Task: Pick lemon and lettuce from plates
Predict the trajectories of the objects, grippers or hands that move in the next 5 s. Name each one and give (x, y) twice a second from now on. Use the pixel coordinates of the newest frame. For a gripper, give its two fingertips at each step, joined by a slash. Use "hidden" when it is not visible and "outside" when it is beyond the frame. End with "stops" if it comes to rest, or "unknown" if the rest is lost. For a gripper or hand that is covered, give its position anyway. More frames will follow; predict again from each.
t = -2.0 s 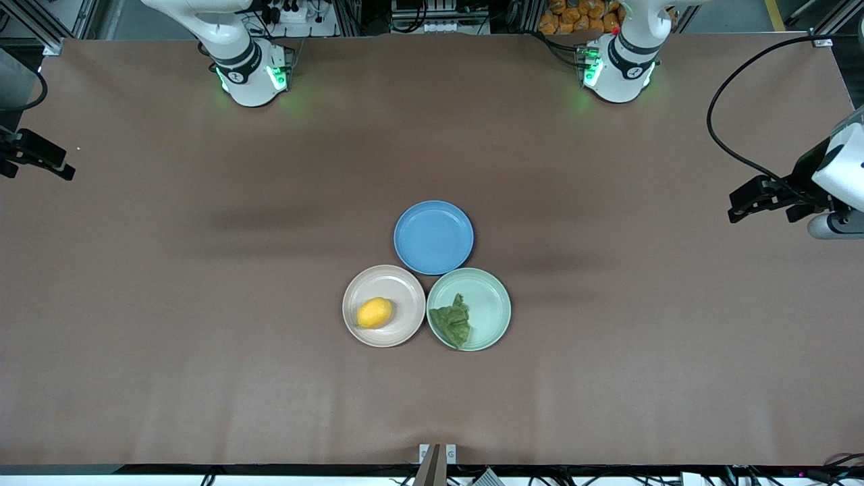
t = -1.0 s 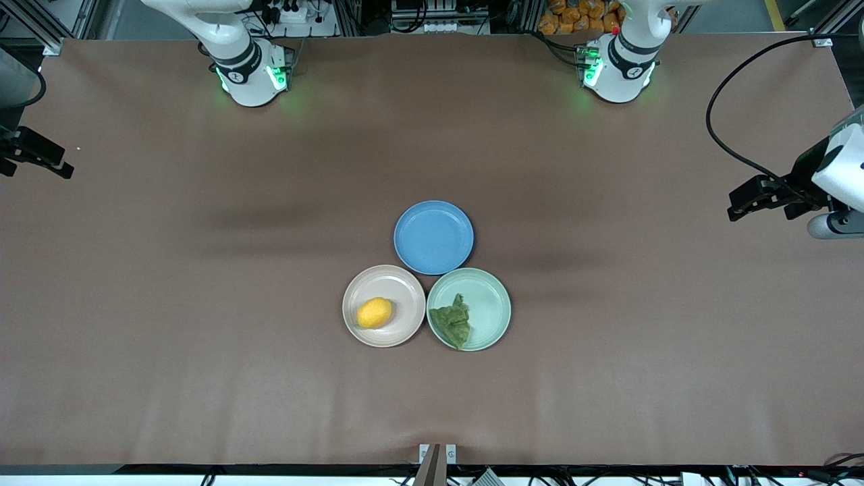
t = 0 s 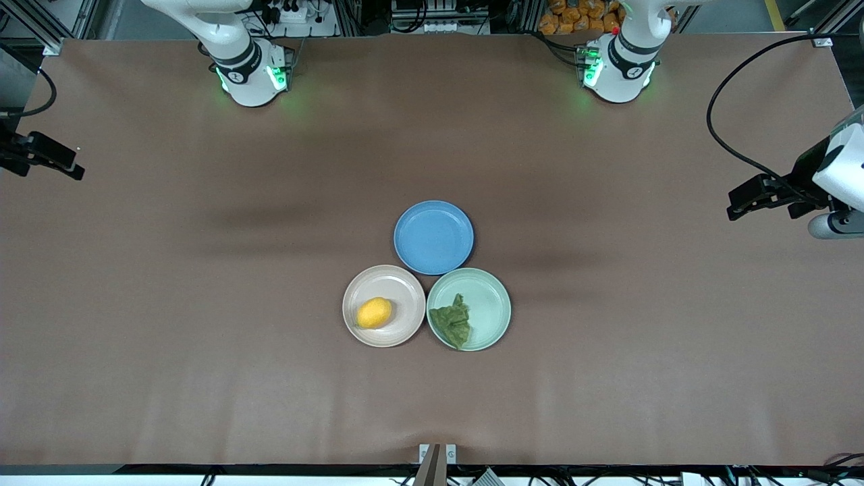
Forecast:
robot's left gripper: (731, 216)/(787, 214) (732, 216)/(788, 214) (725, 215)/(781, 214) (686, 220)/(741, 223) (636, 234)/(688, 241) (591, 258)/(638, 268) (547, 280)/(591, 292) (508, 300)/(548, 314) (471, 316)/(509, 329) (461, 328)/(497, 341) (446, 328)/(480, 341)
robot's right gripper: (30, 172)/(81, 175) (51, 180)/(100, 185) (77, 190)/(123, 197) (118, 208)/(160, 218) (171, 240)/(207, 256) (214, 264)/(249, 280) (246, 285)/(277, 306) (283, 295)/(310, 320) (315, 292)/(339, 318) (349, 299)/(370, 328) (364, 302)/(385, 329)

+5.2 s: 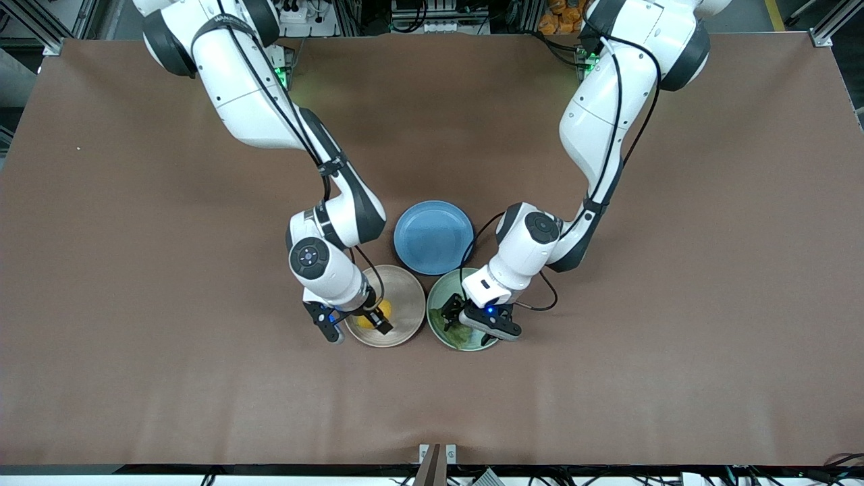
yellow lemon: (374, 313) (377, 316) (360, 323) (326, 316) (298, 304) (268, 297) (237, 291) (198, 293) (190, 300) stops
green lettuce leaf: (451, 321) (451, 321) (451, 321) (451, 321) (456, 322) (470, 323) (483, 324) (496, 325) (530, 323) (565, 321) (601, 314)
robot's left gripper: (445, 329)/(479, 342) (455, 336)/(463, 339) (458, 338)/(459, 339) (459, 339)/(460, 339) (463, 337)/(464, 337) (474, 335)/(474, 336) (493, 331)/(493, 331) (510, 328)/(511, 328) (524, 326)/(525, 326) (560, 328)/(560, 328) (599, 322)/(600, 322)
robot's right gripper: (369, 303)/(388, 326) (376, 307)/(391, 326) (358, 313)/(374, 333) (326, 305)/(345, 323) (294, 293)/(317, 307) (265, 286)/(290, 296) (233, 281)/(258, 288) (191, 285)/(218, 288) (163, 296)/(191, 293) (167, 301)/(204, 294) (172, 301)/(208, 294)

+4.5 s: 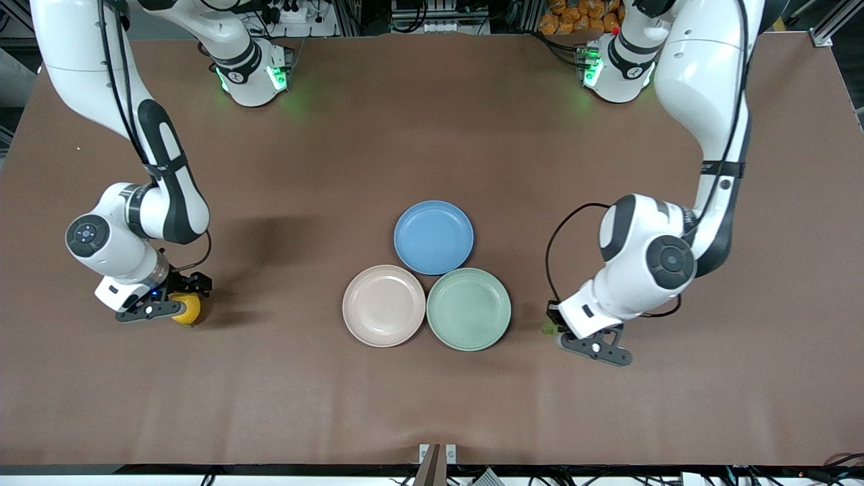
green lettuce leaf: (564, 321) (600, 314) (623, 306) (629, 300) (626, 301) (623, 302) (620, 304) stops
robot's left gripper: (559, 328)/(559, 328) (598, 322)/(598, 322) (620, 312)/(621, 312) (627, 304)/(627, 304) (624, 302)/(633, 302) (615, 302)/(646, 302) (631, 304)/(670, 302) (656, 297)/(697, 291) (684, 283)/(730, 276) (704, 273)/(753, 264) (724, 266)/(774, 256)
robot's right gripper: (167, 301)/(204, 294) (172, 301)/(209, 294) (172, 298)/(208, 293) (128, 271)/(163, 270) (73, 249)/(115, 247) (47, 245)/(95, 243) (47, 245)/(95, 243) (47, 245)/(95, 243) (44, 245)/(93, 243) (76, 220)/(122, 220) (78, 220)/(124, 220)

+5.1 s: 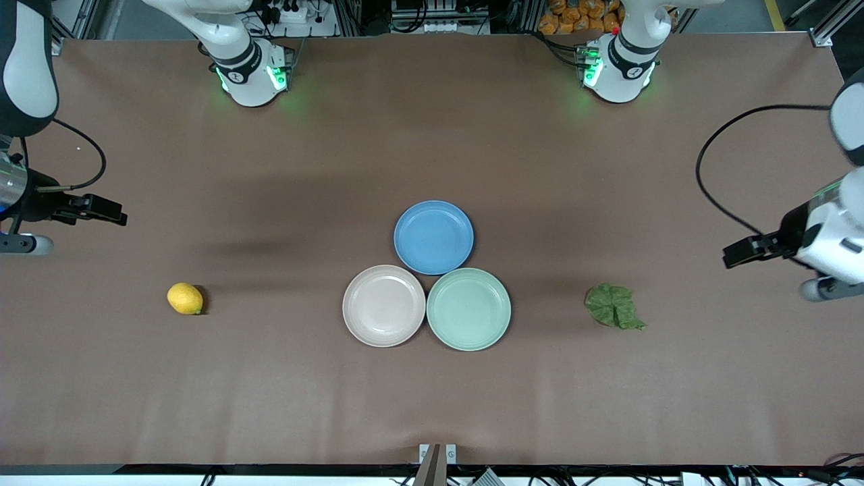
robot's left gripper: (728, 264)/(779, 254) (758, 249)/(811, 238) (756, 234)/(811, 225) (747, 232)/(802, 222) (752, 243)/(803, 231) (757, 225)/(809, 213) (760, 209)/(811, 198) (741, 205)/(796, 200) (729, 204)/(786, 203) stops
robot's right gripper: (76, 220)/(123, 220) (47, 215)/(99, 215) (30, 211)/(87, 210) (43, 189)/(100, 186) (40, 178)/(98, 174) (35, 171)/(93, 168) stops

